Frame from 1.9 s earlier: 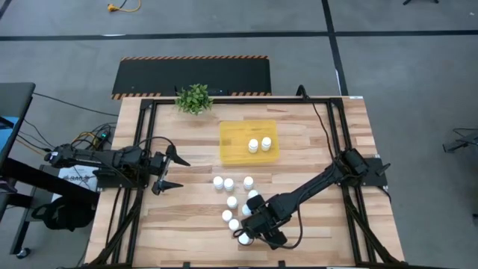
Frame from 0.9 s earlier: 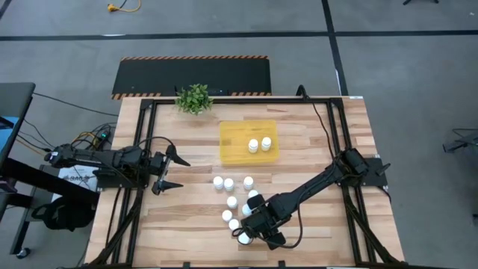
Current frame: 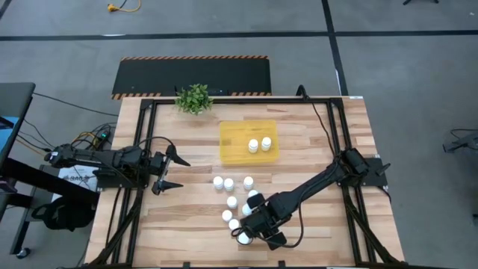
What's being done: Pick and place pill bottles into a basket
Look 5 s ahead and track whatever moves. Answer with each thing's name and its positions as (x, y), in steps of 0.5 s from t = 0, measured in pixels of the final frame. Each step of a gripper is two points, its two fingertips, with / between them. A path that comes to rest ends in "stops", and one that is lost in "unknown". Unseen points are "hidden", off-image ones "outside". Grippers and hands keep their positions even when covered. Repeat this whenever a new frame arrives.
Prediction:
robot's right gripper: (263, 230)/(259, 222) (260, 219)/(256, 211) (251, 195)/(248, 186) (249, 168)/(246, 160) (245, 151)/(242, 144) (243, 152)/(240, 145) (240, 154)/(238, 147) (241, 156)/(238, 150) stops

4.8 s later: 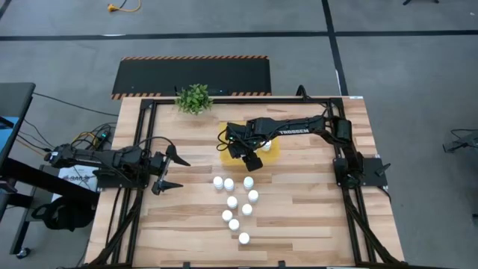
robot's right gripper: (243, 159)/(239, 151) (241, 158)/(238, 151) (242, 160)/(238, 151) (240, 156)/(236, 148) (245, 154)/(244, 146) (265, 175)/(265, 167) (278, 200)/(279, 193) (268, 208)/(267, 201) (266, 202)/(265, 194) (265, 202)/(262, 191) (263, 201)/(261, 190)

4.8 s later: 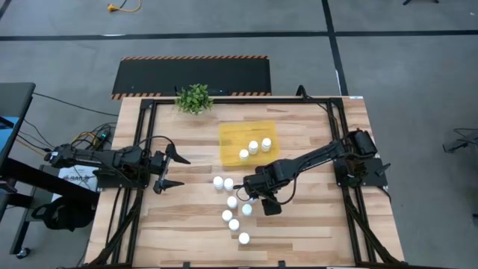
white pill bottle: (253, 197) (253, 197) (253, 197) (253, 197) (253, 197) (253, 197) (256, 196) (260, 188) (263, 168) (261, 151) (260, 150)
robot's right gripper: (264, 202)/(261, 192) (261, 200)/(259, 190) (257, 201)/(255, 190) (255, 201)/(252, 191) (253, 201)/(251, 191) (253, 200)/(251, 191) (254, 200)/(252, 192) (263, 195)/(261, 187) (265, 171)/(264, 163) (263, 152)/(262, 144) (262, 152)/(261, 145)

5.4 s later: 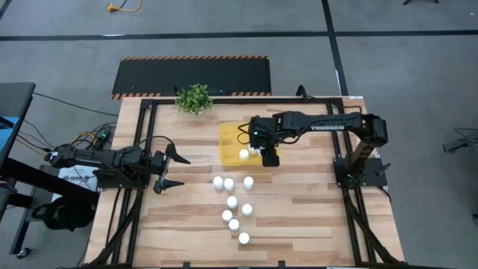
robot's right gripper: (261, 152)/(260, 145) (260, 155)/(259, 147) (262, 157)/(261, 150) (262, 159)/(261, 151) (261, 159)/(259, 152) (261, 160)/(259, 152) (260, 158)/(259, 150) (260, 177)/(259, 168) (268, 191)/(268, 181) (264, 189)/(263, 176) (262, 188)/(259, 176)

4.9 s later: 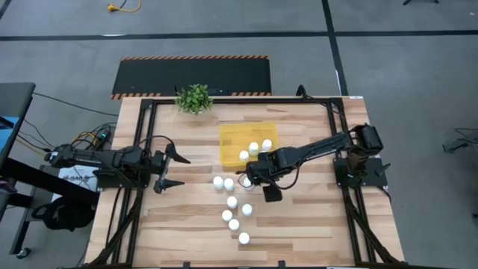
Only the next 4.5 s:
robot's right gripper: (264, 188)/(262, 176) (259, 187)/(256, 175) (253, 187)/(250, 175) (249, 188)/(247, 176) stops

